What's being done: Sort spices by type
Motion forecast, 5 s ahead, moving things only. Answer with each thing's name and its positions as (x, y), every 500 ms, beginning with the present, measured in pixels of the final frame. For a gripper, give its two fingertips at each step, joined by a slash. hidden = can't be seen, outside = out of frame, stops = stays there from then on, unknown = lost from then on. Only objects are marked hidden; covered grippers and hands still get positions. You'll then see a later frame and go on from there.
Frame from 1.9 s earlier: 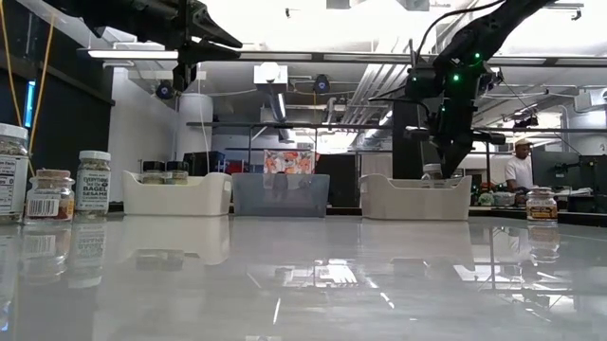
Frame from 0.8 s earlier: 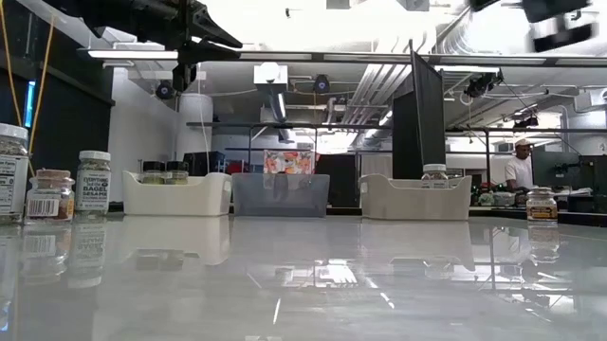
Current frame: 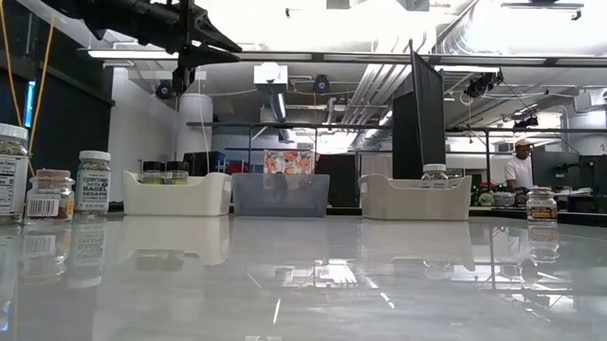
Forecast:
white-lidded seasoning jar: hidden hidden hidden (475, 83) (445, 120) (420, 158) (446, 168) (454, 175) (455, 181) (456, 187) (456, 189)
robot's right gripper: outside outside outside outside (432, 115)/(449, 119) (408, 154)/(426, 156) (445, 160)/(464, 159) (457, 173)/(478, 170) (449, 172)/(479, 169) (418, 138)/(442, 142) (469, 151)/(470, 151)

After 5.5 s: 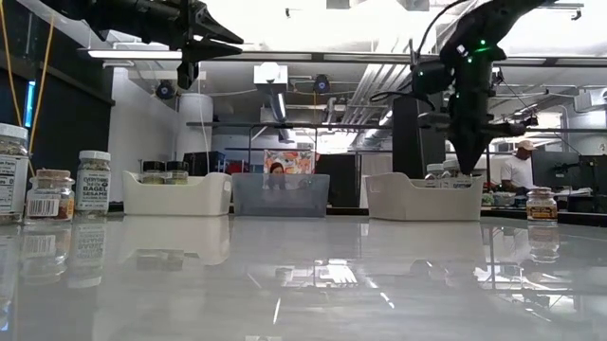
robot's left gripper: (243, 51)/(243, 44) (243, 51)/(243, 44) (243, 51)/(243, 45) (243, 51)/(243, 45) (242, 51)/(243, 45) (242, 52)/(243, 46) (243, 52)/(243, 46) (240, 59)/(241, 53) (239, 62)/(241, 56) (239, 62)/(241, 56) (188, 22)/(184, 4)
robot's right gripper: (465, 176)/(465, 176) (466, 180)/(466, 180) (469, 176)/(469, 176) (428, 167)/(428, 167) (428, 176)/(428, 176) (444, 179)/(444, 179) (442, 177)/(442, 177) (418, 158)/(418, 158) (404, 176)/(404, 176) (394, 183)/(394, 183) (393, 128)/(393, 128)

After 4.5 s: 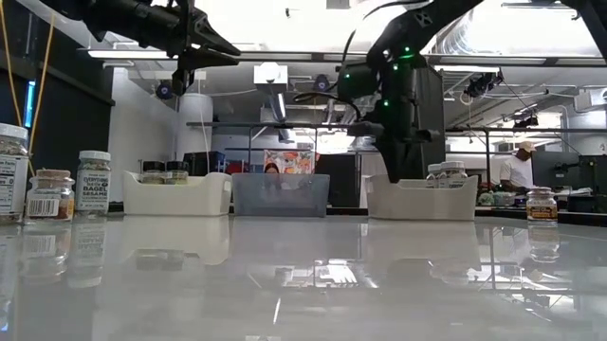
white-lidded seasoning jar: (5, 174) (5, 174) (5, 174) (5, 174) (10, 173) (15, 172) (28, 171) (103, 163) (220, 152) (337, 140) hidden
robot's left gripper: (239, 62)/(241, 56) (188, 22)/(184, 4) (57, 82)/(30, 42) (12, 122)/(24, 108) outside/(28, 134) (13, 145)/(46, 134) (1, 163)/(29, 157) (41, 101)/(56, 84) (253, 88)/(263, 71) (363, 108)/(371, 101) (373, 156)/(380, 155)
robot's right gripper: (394, 183)/(394, 183) (393, 128)/(393, 128) (396, 122)/(396, 122) (392, 127)/(392, 127) (397, 141)/(397, 141) (397, 140)/(397, 140) (397, 141)/(397, 141) (399, 107)/(399, 107) (409, 69)/(409, 69) (406, 40)/(406, 40) (406, 42)/(406, 42)

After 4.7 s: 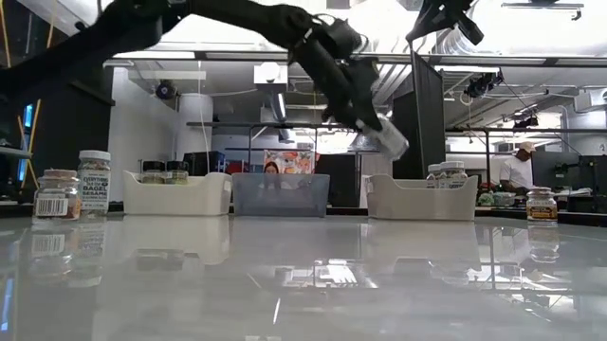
robot's left gripper: (370, 131)/(378, 128) (373, 159)/(380, 159) (373, 157)/(382, 157) (360, 127)/(369, 118) (397, 151)/(415, 136) (385, 166)/(406, 157) (303, 93)/(312, 77) (278, 42)/(284, 24) (273, 48)/(279, 31) stops
robot's right gripper: (406, 41)/(406, 41) (406, 44)/(406, 44) (407, 46)/(407, 46) (406, 69)/(406, 69) (410, 68)/(413, 70) (409, 68)/(413, 71) (392, 110)/(401, 114) (383, 170)/(409, 176) (392, 188)/(418, 191) (397, 206)/(421, 208) (397, 208)/(416, 211)

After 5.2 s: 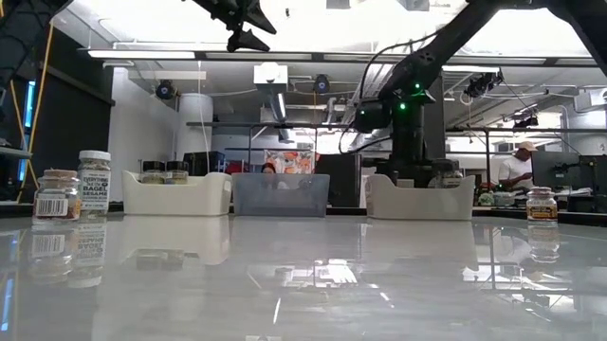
white-lidded seasoning jar: hidden (400, 186) (384, 144) (368, 102) (358, 77) (359, 77) (358, 75) (352, 70) (346, 65) (333, 69) (322, 89)
robot's left gripper: (269, 50)/(275, 34) (269, 50)/(275, 35) (271, 51)/(277, 34) (313, 59)/(306, 39) (322, 83)/(320, 74) (335, 62)/(330, 53) (333, 65)/(328, 54) (338, 60)/(335, 50) (342, 57)/(338, 47) (337, 60)/(333, 54) (316, 82)/(316, 77)
robot's right gripper: (395, 207)/(414, 210) (388, 185)/(407, 189) (370, 118)/(386, 123) (361, 87)/(364, 89) (363, 83)/(363, 87) (359, 79)/(360, 84) (357, 79)/(358, 83) (348, 69)/(350, 74) (344, 65)/(346, 70) (343, 65)/(346, 69) (355, 76)/(364, 80)

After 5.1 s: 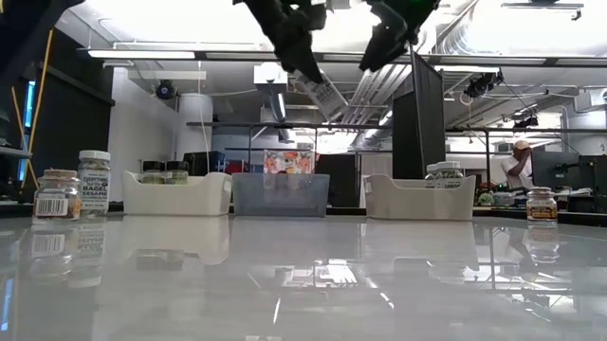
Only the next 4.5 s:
beige plastic bin: (420, 198) (420, 198) (403, 198) (386, 197) (379, 197) stops
white-lidded seasoning jar: (437, 189) (437, 189) (418, 189) (398, 189) (393, 189) stops
white-lidded seasoning jar: (450, 189) (450, 189) (428, 189) (407, 189) (400, 189) stops
white-lidded seasoning jar: (321, 93) (373, 136) (360, 155) (347, 174) (346, 181) (358, 189) stops
robot's left gripper: (319, 87)/(320, 82) (365, 128)/(372, 125) (367, 154)/(375, 152) (344, 166)/(349, 165) (338, 168)/(344, 167) (339, 168)/(346, 167) (338, 151)/(339, 151) (353, 172)/(353, 172) (362, 170)/(362, 170) (350, 172)/(350, 172)
robot's right gripper: (362, 70)/(371, 72) (391, 20)/(408, 28) (391, 24)/(409, 35) stops

